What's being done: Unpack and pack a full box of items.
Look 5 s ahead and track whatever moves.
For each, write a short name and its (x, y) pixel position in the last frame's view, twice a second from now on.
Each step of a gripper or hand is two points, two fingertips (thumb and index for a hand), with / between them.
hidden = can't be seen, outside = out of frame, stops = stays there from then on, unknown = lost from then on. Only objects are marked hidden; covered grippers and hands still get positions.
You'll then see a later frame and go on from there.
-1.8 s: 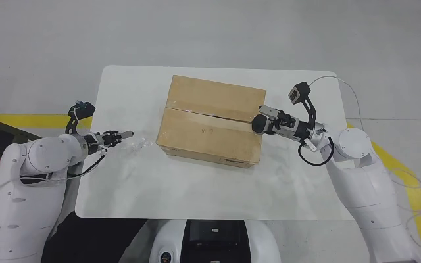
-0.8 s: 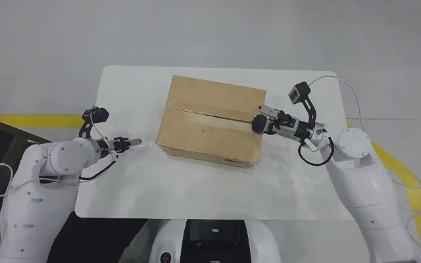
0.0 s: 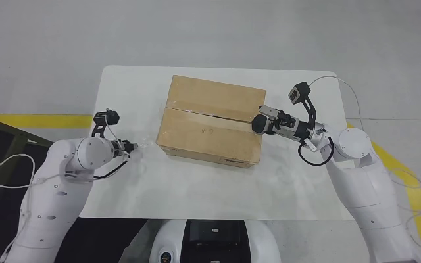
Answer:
clear tape strip: (141, 143) (141, 143) (141, 142) (140, 136) (139, 130) (141, 119) (145, 101) (154, 84) (170, 75) (185, 78) (185, 78)
robot's left gripper: (119, 147)/(139, 145) (116, 149)/(136, 148) (120, 150)/(135, 150) (128, 150)/(129, 150) (125, 137)/(125, 137) (117, 107)/(118, 107) (124, 79)/(124, 79) (137, 59)/(138, 59) (164, 55)/(164, 55) (180, 66)/(180, 66) (180, 66)/(180, 66)

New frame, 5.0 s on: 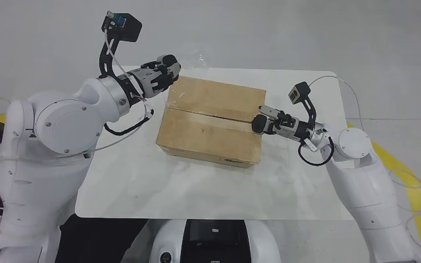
clear tape strip: (185, 78) (185, 78) (192, 84) (199, 90) (207, 103) (210, 108) (212, 111) (213, 114) stops
robot's left gripper: (180, 66)/(180, 66) (180, 66)/(180, 66) (186, 67)/(186, 67) (216, 81)/(216, 81) (238, 100)/(238, 100) (243, 107)/(243, 107) (244, 110)/(244, 110) (255, 118)/(256, 119) (259, 124)/(259, 124) (260, 125)/(260, 126) (261, 122)/(261, 122)
robot's right gripper: (261, 107)/(253, 123) (261, 107)/(253, 123) (261, 107)/(253, 123) (261, 107)/(253, 123) (261, 107)/(253, 123) (266, 107)/(254, 122) (307, 100)/(277, 115) (315, 94)/(285, 112) (330, 93)/(295, 109) stops

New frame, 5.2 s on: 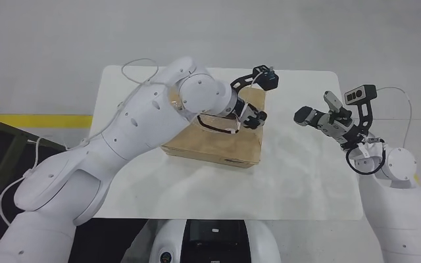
robot's left gripper: (262, 124)/(263, 124) (263, 125)/(263, 125) (262, 125)/(262, 125) (251, 108)/(275, 132) (243, 96)/(270, 119) (203, 68)/(226, 82) (156, 50)/(159, 47) (128, 51)/(120, 45) (106, 53)/(91, 46) (91, 59)/(69, 49) (91, 59)/(69, 49)
robot's right gripper: (329, 92)/(295, 109) (328, 92)/(295, 109) (328, 92)/(295, 109) (327, 92)/(295, 109) (327, 92)/(295, 109) (308, 95)/(283, 112) (283, 96)/(269, 109) (262, 81)/(250, 98) (209, 77)/(210, 100) (170, 88)/(182, 111) (147, 84)/(164, 108)

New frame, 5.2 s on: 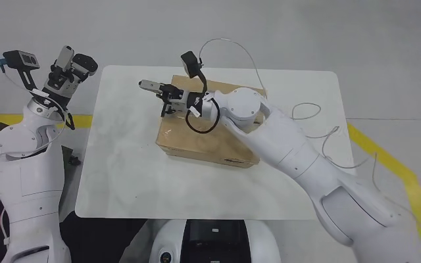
robot's right gripper: (141, 81)/(158, 107) (142, 79)/(160, 105) (149, 83)/(167, 108) (154, 84)/(172, 108) (163, 84)/(180, 110) (161, 87)/(178, 113) (148, 83)/(166, 109) (145, 79)/(164, 106) (159, 81)/(176, 108) (170, 85)/(188, 111) (181, 87)/(198, 113)

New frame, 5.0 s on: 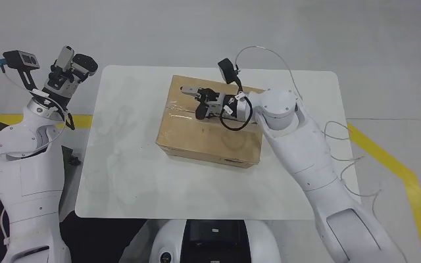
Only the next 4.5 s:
robot's right gripper: (181, 87)/(198, 113) (194, 89)/(211, 115) (204, 91)/(222, 116) (214, 96)/(233, 121) (227, 94)/(244, 121) (235, 100)/(254, 125) (246, 97)/(263, 124) (254, 94)/(268, 122) (290, 66)/(304, 88) (328, 44)/(339, 66)

